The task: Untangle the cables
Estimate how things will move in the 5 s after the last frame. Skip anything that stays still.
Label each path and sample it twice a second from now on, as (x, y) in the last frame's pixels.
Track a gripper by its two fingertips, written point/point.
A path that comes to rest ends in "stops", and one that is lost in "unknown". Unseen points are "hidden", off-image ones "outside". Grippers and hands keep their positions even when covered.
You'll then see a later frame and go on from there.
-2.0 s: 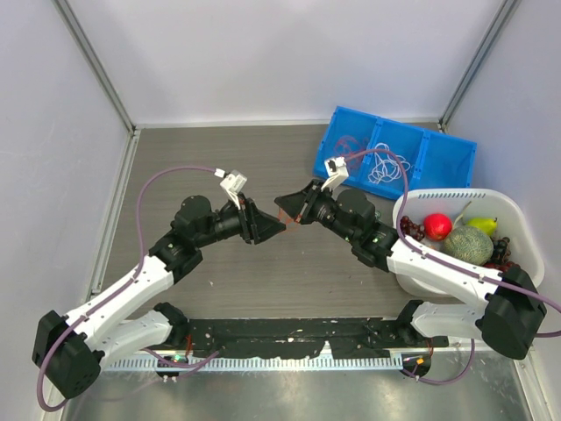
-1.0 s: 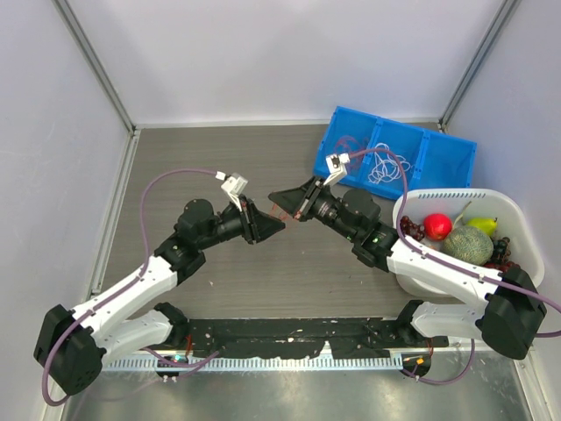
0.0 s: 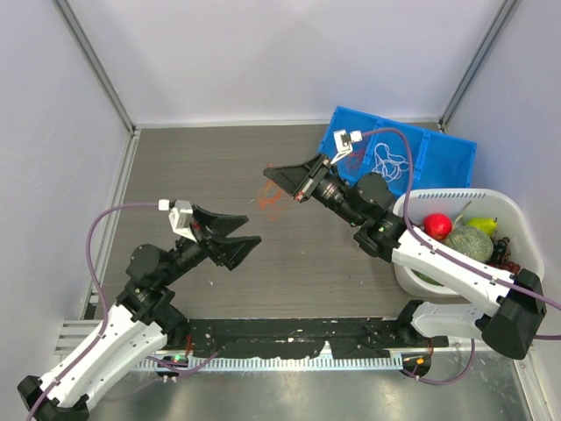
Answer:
thin orange cable: (271, 198) (272, 200) (268, 212) (253, 231) (253, 223) (252, 217) (257, 215) (272, 211) (276, 207) (266, 206) (274, 207)
robot's left gripper: (248, 217)/(261, 236) (267, 202)/(276, 211) (273, 201)/(274, 202) (264, 194)/(264, 194) (262, 199)/(262, 200) (258, 201)/(259, 201) (253, 200)/(254, 200) (234, 225)/(235, 226) (220, 216)/(221, 216) (205, 195)/(209, 195) (186, 185)/(213, 179)
robot's right gripper: (265, 171)/(265, 171) (265, 172)/(265, 172) (264, 178)/(264, 178) (281, 204)/(296, 199) (268, 237)/(277, 231) (259, 231)/(266, 226) (262, 226)/(262, 226) (335, 194)/(336, 194) (329, 186)/(329, 186) (296, 219)/(296, 219) (302, 227)/(302, 227)

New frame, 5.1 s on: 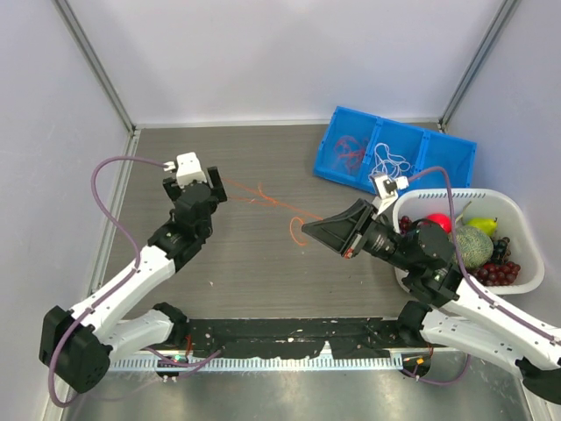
thin orange cable: (275, 207) (308, 198) (360, 213) (351, 197) (334, 145) (347, 88) (362, 75) (374, 75) (375, 85) (368, 86) (357, 120)
robot's left gripper: (185, 185)/(213, 178) (174, 190)/(202, 178) (177, 193)/(204, 182) (207, 164)/(233, 161) (233, 174)/(259, 183) (224, 179)/(253, 193) (219, 179)/(249, 193) stops
robot's right gripper: (303, 226)/(303, 226) (346, 213)/(346, 213) (359, 195)/(359, 195) (353, 162)/(353, 162) (332, 92)/(332, 92) (364, 22)/(365, 22) (361, 23)/(362, 23) outside (381, 7)/(382, 7) outside (367, 58)/(368, 58)

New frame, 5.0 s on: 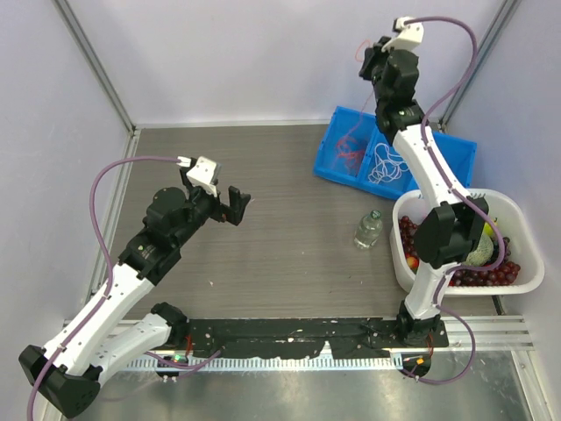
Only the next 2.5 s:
thin orange cable: (358, 118) (347, 142) (343, 152) stops
robot's right gripper: (369, 50)/(369, 50) (361, 110)/(362, 110) (350, 146)/(351, 146) (349, 142)/(362, 144) (305, 199)/(321, 194) (378, 195)/(405, 189)

